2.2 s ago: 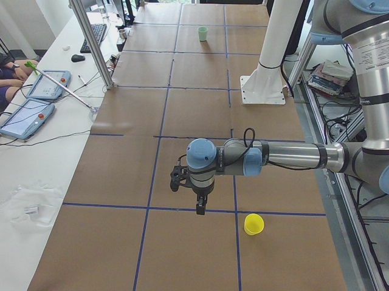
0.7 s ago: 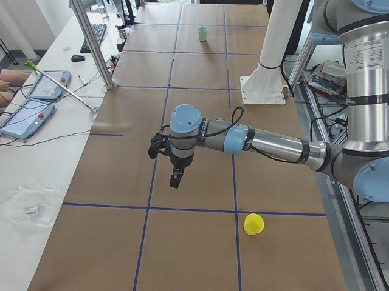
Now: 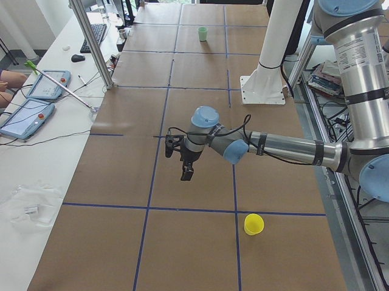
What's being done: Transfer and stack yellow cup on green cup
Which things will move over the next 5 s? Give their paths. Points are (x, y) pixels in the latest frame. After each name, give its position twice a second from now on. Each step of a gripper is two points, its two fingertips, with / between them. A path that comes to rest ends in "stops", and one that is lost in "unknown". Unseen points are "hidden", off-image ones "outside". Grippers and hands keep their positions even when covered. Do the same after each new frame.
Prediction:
robot's left gripper: (182, 180)/(182, 162) (192, 191)/(187, 175) (202, 205)/(191, 191) (211, 213)/(196, 201) (220, 214)/(201, 205) (240, 207)/(219, 204) (257, 200)/(237, 199) (258, 206)/(238, 205) (260, 220)/(239, 218) (262, 232)/(241, 230) (262, 237)/(242, 235)

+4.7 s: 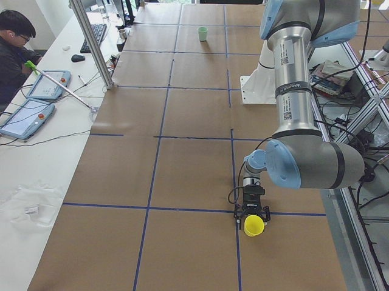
yellow cup: (254, 226) (254, 227) (252, 229) (237, 236) (207, 232) (178, 222) (153, 198) (137, 152) (127, 92) (134, 74) (144, 62)
robot's left gripper: (262, 235)/(241, 233) (259, 239)/(244, 237) (256, 242)/(240, 239) (243, 248)/(228, 243) (213, 249)/(199, 243) (182, 239)/(170, 230) (154, 219)/(148, 207) (128, 168)/(129, 156) (121, 103)/(126, 93) (138, 80)/(142, 72) (145, 67)/(147, 60)

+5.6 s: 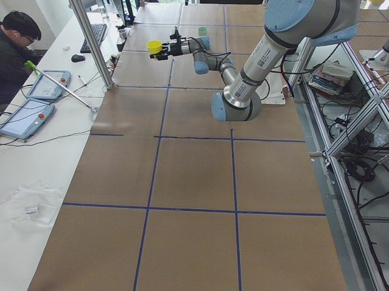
yellow cup: (154, 48) (156, 51) (158, 53) (158, 53) (159, 54) (159, 54) (159, 54) (159, 54) (159, 54) (153, 46) (153, 38)
robot's left gripper: (150, 58)/(152, 52) (153, 60)/(154, 54) (154, 62)/(155, 56) (155, 62)/(156, 56) (155, 62)/(156, 56) (155, 62)/(156, 56) (155, 62)/(156, 56) (155, 62)/(156, 56) (155, 63)/(156, 57) (156, 64)/(158, 56) (156, 67)/(158, 59)
robot's right gripper: (187, 7)/(187, 3) (179, 10)/(180, 6) (166, 20)/(168, 15) (158, 36)/(160, 28) (158, 46)/(160, 38) (158, 52)/(158, 44) (158, 54)/(159, 48) (159, 55)/(159, 50) (159, 52)/(159, 52) (156, 48)/(156, 48) (144, 26)/(144, 26)

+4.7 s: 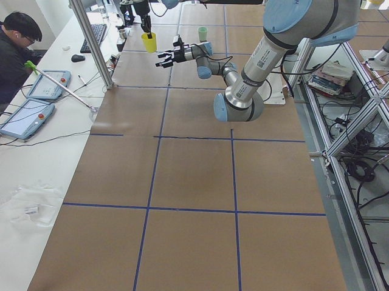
yellow cup: (150, 42) (156, 34) (162, 26) (168, 18) (179, 12) (187, 13) (194, 16) (197, 18) (198, 20) stops
robot's left gripper: (156, 65)/(158, 58) (156, 67)/(159, 60) (151, 59)/(155, 51) (143, 71)/(148, 62) (143, 93)/(148, 84) (156, 103)/(161, 94) (167, 105)/(170, 94) (171, 102)/(174, 91) stops
robot's right gripper: (151, 40)/(151, 40) (142, 21)/(142, 21) (149, 18)/(149, 17) (168, 16)/(168, 16) (181, 9)/(181, 9) (191, 9)/(191, 9) (195, 13)/(195, 13) (196, 17)/(196, 17) (197, 19)/(197, 19) (199, 21)/(198, 21) (199, 21)/(199, 21)

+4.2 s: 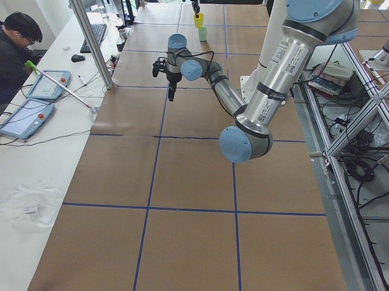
yellow cup: (199, 21) (200, 22) (200, 23) (201, 24) (202, 26) (202, 29) stops
robot's left gripper: (171, 101)/(174, 89) (171, 101)/(174, 89) (171, 100)/(174, 89) (171, 100)/(174, 88) (171, 100)/(174, 88) (169, 105)/(174, 93) (159, 132)/(168, 119) (168, 175)/(176, 157) (186, 202)/(190, 181) (194, 210)/(197, 188) (196, 210)/(199, 188)
robot's right gripper: (198, 20)/(198, 20) (199, 21)/(199, 21) (200, 22)/(199, 22) (200, 23)/(200, 22) (202, 23)/(199, 19) (204, 11)/(202, 6) (206, 6)/(205, 1) stops

